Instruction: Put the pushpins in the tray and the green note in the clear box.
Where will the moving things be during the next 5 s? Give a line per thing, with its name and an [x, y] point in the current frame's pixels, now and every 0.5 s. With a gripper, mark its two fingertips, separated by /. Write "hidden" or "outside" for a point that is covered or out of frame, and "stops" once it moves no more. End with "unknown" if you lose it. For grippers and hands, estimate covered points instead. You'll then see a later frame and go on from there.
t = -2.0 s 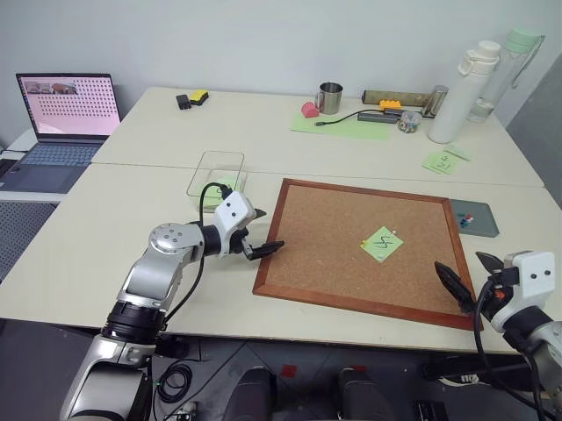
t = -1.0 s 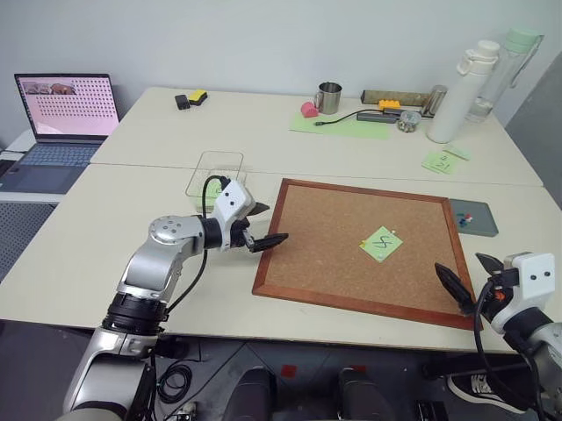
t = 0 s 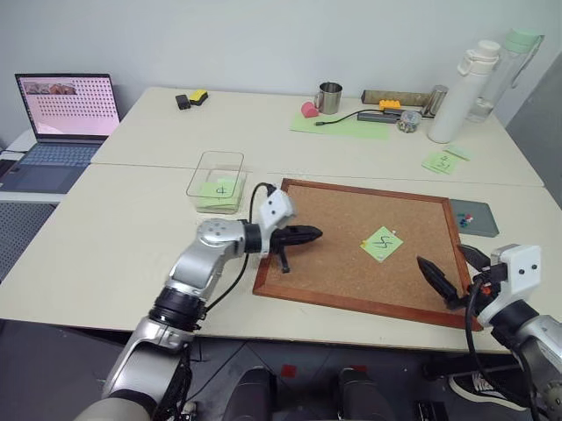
left gripper: [323, 234]/[321, 231] [333, 253]/[331, 249] [334, 253]/[332, 249] [332, 252]/[330, 249] stops
right gripper: [417, 256]/[458, 245] [394, 243]/[429, 228] [379, 232]/[411, 225] [387, 231]/[397, 227] [388, 231]/[393, 227] [389, 218]/[393, 215] [431, 191]/[435, 189] [460, 203]/[464, 200] [459, 203]/[463, 199] [443, 212]/[450, 206] [401, 234]/[410, 227]

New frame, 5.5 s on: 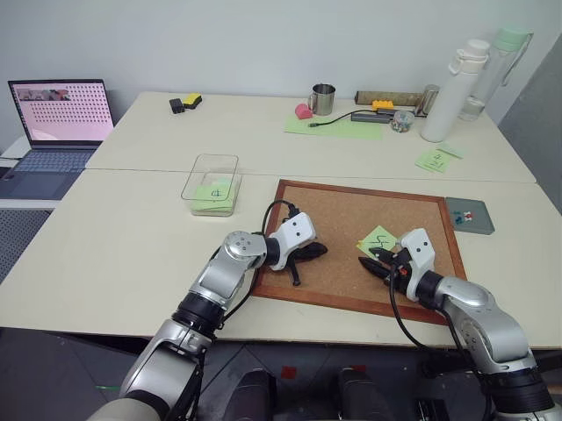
green note marked SS: [378, 243] [378, 243] [378, 243] [377, 243] [375, 242] [375, 242] [376, 242] [375, 242] [375, 233] [374, 221] [370, 221]
white pushpin: [377, 257] hidden hidden hidden hidden hidden [472, 220] stops
left gripper: [328, 251]/[327, 248] [328, 251]/[327, 248] [328, 251]/[327, 248] [327, 251]/[325, 248] [324, 251]/[322, 248] [325, 251]/[323, 248] [325, 251]/[323, 248] [325, 251]/[323, 248] [324, 251]/[323, 249] [331, 245]/[330, 242] [347, 229]/[346, 225]
right gripper: [358, 257]/[370, 248] [391, 239]/[399, 233] [429, 218]/[435, 214] [461, 208]/[465, 205] [453, 218]/[458, 208] [438, 208]/[443, 204] [360, 235]/[371, 227] [349, 241]/[357, 236] [349, 231]/[353, 228] [347, 227]/[350, 223] [344, 241]/[345, 237]

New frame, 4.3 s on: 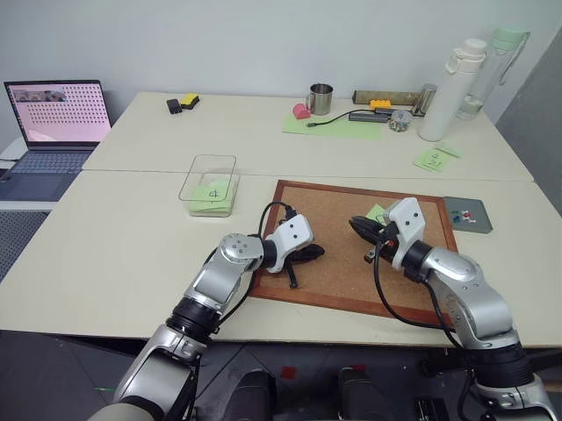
green note marked SS: [376, 221] [371, 221] [363, 220] [348, 218] [343, 224] [343, 225] [363, 220] [384, 221] [380, 222] stops
left gripper: [325, 252]/[323, 249] [341, 235]/[339, 232] [355, 222]/[354, 219] [359, 220]/[357, 218] [351, 225]/[350, 222] [350, 223]/[348, 221] [370, 220]/[368, 217] [391, 225]/[389, 221] [387, 226]/[386, 223] stops
right gripper: [349, 221]/[352, 218] [345, 236]/[347, 231] [338, 248]/[338, 243] [326, 249]/[327, 243] [325, 249]/[326, 243] [340, 235]/[341, 229] [406, 214]/[408, 207] [470, 212]/[472, 207] [471, 210]/[473, 204] [474, 205]/[476, 201] [471, 204]/[473, 199]

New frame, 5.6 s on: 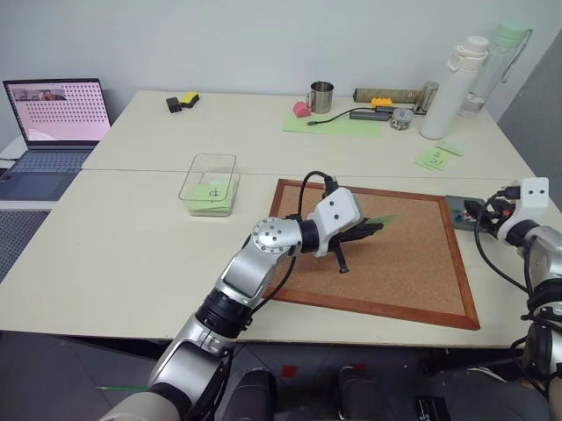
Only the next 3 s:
green note marked SS: [376, 223] [375, 223] [376, 222] [319, 188] [218, 145] [212, 175] [219, 189]
white pushpin: hidden hidden [467, 211] hidden hidden [479, 219] [480, 219]
white pushpin: [473, 220] hidden [473, 220] hidden hidden [483, 226] [484, 226]
yellow pushpin: hidden hidden [460, 206] hidden hidden [470, 213] [471, 213]
left gripper: [384, 226]/[382, 224] [383, 226]/[381, 224] [383, 226]/[381, 224] [325, 191]/[323, 188] [226, 143]/[223, 140] [214, 159]/[211, 155] [255, 157]/[227, 144]
right gripper: [464, 204]/[466, 200] [457, 215]/[460, 211] [467, 191]/[470, 188] [435, 195]/[446, 186] [370, 214]/[388, 196] [330, 218]/[347, 196] [350, 218]/[369, 197]

